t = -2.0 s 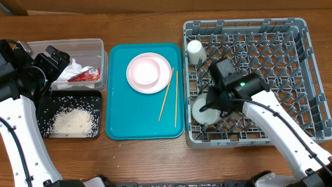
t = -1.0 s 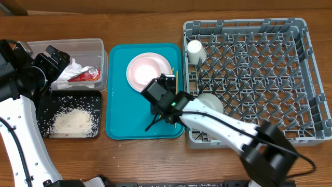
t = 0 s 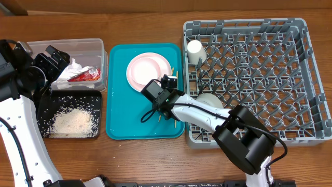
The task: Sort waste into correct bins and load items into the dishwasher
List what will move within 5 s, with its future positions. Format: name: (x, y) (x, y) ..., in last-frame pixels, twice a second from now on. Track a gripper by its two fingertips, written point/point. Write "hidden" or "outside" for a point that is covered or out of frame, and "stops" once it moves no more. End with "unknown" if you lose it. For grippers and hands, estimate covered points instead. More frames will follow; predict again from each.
wooden chopstick: (166, 95) (165, 95) (171, 84) hidden hidden hidden (223, 83) hidden hidden hidden hidden
small pink bowl: (145, 71) (141, 71) (136, 69) stops
pink plate: (149, 73) (145, 72) (140, 71) stops
robot's right gripper: (164, 101)/(168, 101) (165, 101)/(165, 101) (169, 85)/(169, 85) (216, 85)/(216, 85) (227, 85)/(227, 85) (222, 84)/(231, 84) (189, 83)/(204, 82) (210, 103)/(210, 103) (217, 110)/(217, 110) (224, 113)/(224, 113) (229, 113)/(229, 113)

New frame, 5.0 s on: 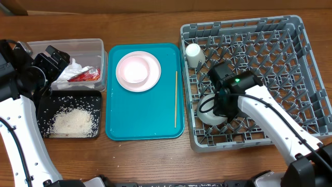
robot's right gripper: (229, 113)/(229, 113) (221, 101)/(236, 102) (225, 107)/(234, 108) (231, 109)/(234, 110) (229, 111)/(233, 111) (229, 113)/(233, 113) (226, 113)/(231, 114) (232, 111)/(232, 111) (233, 96)/(233, 96) (230, 94)/(230, 94) (224, 93)/(239, 92)

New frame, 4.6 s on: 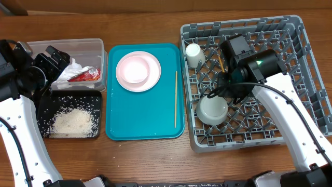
wooden chopstick: (226, 81) (226, 87) (226, 93) (226, 95) (226, 95) (226, 95) (226, 97) stops
wooden chopstick: (176, 99) (176, 99) (176, 99) (174, 99) (172, 100) (169, 96) (168, 89) hidden (230, 83) (225, 90) (226, 91)
robot's right gripper: (229, 92)/(229, 92) (224, 93)/(239, 92) (176, 86)/(186, 85) (168, 100)/(178, 100) (169, 102)/(173, 102) (171, 103)/(171, 103) (195, 73)/(195, 73) (236, 77)/(236, 77) (231, 78)/(231, 78) (212, 75)/(221, 73) (164, 58)/(174, 52)

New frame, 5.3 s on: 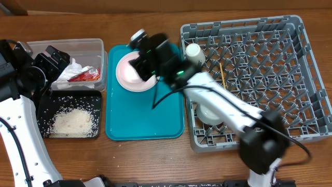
small pink bowl: (134, 70) (134, 70) (135, 72) (136, 76) (137, 77) (137, 77) (137, 76) (137, 76) (137, 76) (139, 75) (142, 65)
robot's right gripper: (131, 64)/(139, 56) (129, 80)/(134, 71) (134, 86)/(138, 78) (148, 78)/(154, 70) (132, 81)/(143, 64) (126, 93)/(131, 85) (131, 91)/(134, 86) (133, 93)/(136, 89) (134, 93)/(137, 89) (136, 93)/(139, 89) (137, 89)/(137, 89)

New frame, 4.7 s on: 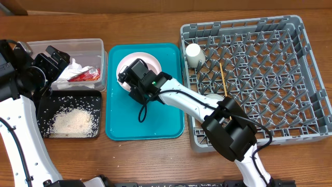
small pink bowl: (140, 74) (143, 58) (183, 57) (215, 63) (214, 67) (212, 66) (211, 69) (216, 73) (222, 76) stops
robot's right gripper: (137, 90)/(137, 89) (133, 77)/(134, 77) (212, 39)/(213, 39) (219, 56)/(219, 56) (220, 59)/(220, 60) (218, 53)/(218, 53) (220, 56)/(221, 57) (239, 57)/(240, 63) (247, 59)/(251, 67) (176, 54)/(189, 51) (159, 69)/(172, 66)

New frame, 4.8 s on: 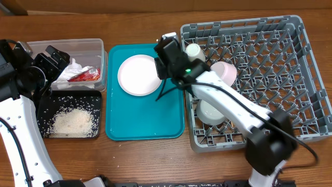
pink plate: (140, 75) (139, 79) (138, 82) (166, 54) (244, 37) (249, 62) (241, 63) (239, 62) stops
robot's right gripper: (161, 64)/(175, 61) (159, 75)/(169, 73) (160, 78)/(160, 78) (192, 43)/(192, 43) (290, 35)/(290, 35) (272, 52)/(272, 52) (254, 49)/(260, 47) (238, 49)/(254, 44) (198, 55)/(225, 47) (197, 55)/(223, 47) (209, 44)/(240, 36)

